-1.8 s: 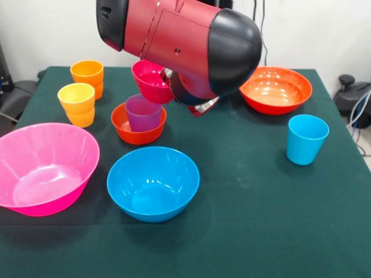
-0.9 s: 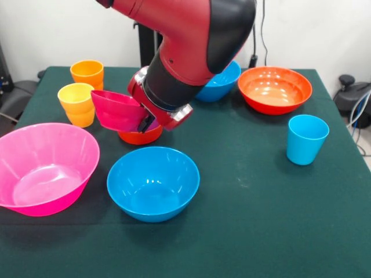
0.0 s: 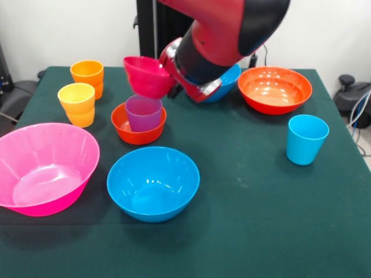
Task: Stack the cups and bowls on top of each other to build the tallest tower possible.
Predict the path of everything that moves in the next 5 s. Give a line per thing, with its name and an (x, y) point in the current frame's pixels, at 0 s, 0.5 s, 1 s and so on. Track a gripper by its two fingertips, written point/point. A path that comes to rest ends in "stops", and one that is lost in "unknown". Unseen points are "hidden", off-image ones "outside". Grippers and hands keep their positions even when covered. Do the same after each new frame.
small magenta bowl: (150, 76) (158, 69) (155, 89) (149, 99) (142, 99) (141, 99) (141, 97) (140, 90) (141, 87) (140, 89) (123, 82)
purple cup: (144, 114) (144, 114) (144, 114) (144, 115) (141, 115) (139, 115) (139, 115) (135, 112) (128, 110) (123, 111) (119, 113)
small orange bowl: (139, 123) (139, 123) (139, 123) (139, 123) (139, 123) (139, 123) (139, 123) (138, 123) (132, 123) (126, 124) (123, 124)
gripper: (166, 99)/(166, 99) (176, 87)/(176, 87) (171, 110)/(171, 110) (166, 120)/(166, 120) (157, 117)/(157, 117) (157, 116)/(157, 116) (157, 114)/(157, 114) (155, 107)/(155, 107) (152, 108)/(152, 108) (150, 111)/(150, 111) (139, 106)/(139, 106)

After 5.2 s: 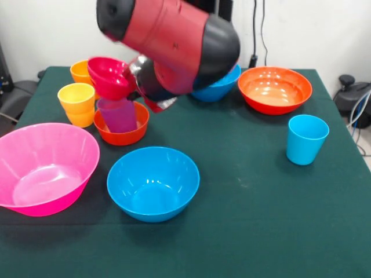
small magenta bowl: (112, 78) (88, 53) (82, 46) (89, 49) (97, 52) (103, 56) (113, 64) (134, 86) (131, 91) (127, 88) (127, 87)
purple cup: (118, 115) (123, 114) (123, 114) (123, 114) (123, 114) (123, 114) (123, 114) (127, 114) stops
gripper: (126, 96)/(126, 96) (103, 73)/(103, 73) (96, 72)/(96, 72) (105, 71)/(105, 71) (115, 74)/(115, 74) (120, 77)/(120, 77) (131, 84)/(131, 84) (156, 109)/(156, 109) (149, 110)/(149, 110) (145, 104)/(145, 104) (146, 103)/(146, 103)

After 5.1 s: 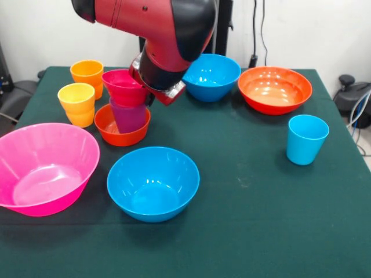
small magenta bowl: (127, 87) (132, 91) (133, 93) (131, 94) (129, 95) (127, 96) (127, 96) (124, 101) (129, 114) (132, 119) (126, 117)
gripper: (146, 103)/(146, 103) (148, 111)/(148, 111) (148, 115)/(148, 115) (147, 117)/(147, 117) (145, 117)/(145, 117) (144, 117)/(144, 117) (144, 117)/(144, 117) (145, 122)/(141, 118) (152, 146)/(136, 135) stops

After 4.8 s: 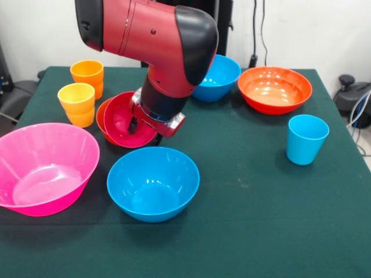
small magenta bowl: (132, 119) (118, 112) (107, 108) (102, 106) (98, 104) (97, 103) (98, 98) (101, 93) (103, 88) (108, 81) (129, 48)
purple cup: (129, 120) (123, 118) (120, 115) (118, 114) (116, 113) (116, 113) (118, 108) (121, 103) (125, 99) (129, 92) (135, 76)
small orange bowl: (123, 120) (123, 122) (122, 121) (120, 120) (120, 120) (120, 119) (121, 114) (123, 109) (125, 106) (129, 100) (136, 90)
gripper: (152, 147)/(136, 136) (135, 133)/(132, 131) (125, 128)/(125, 128) (121, 126)/(121, 126) (115, 124)/(115, 124) (115, 124)/(115, 124) (117, 117)/(117, 117) (120, 112)/(120, 112) (122, 109)/(122, 109) (130, 91)/(130, 91) (147, 60)/(147, 60)

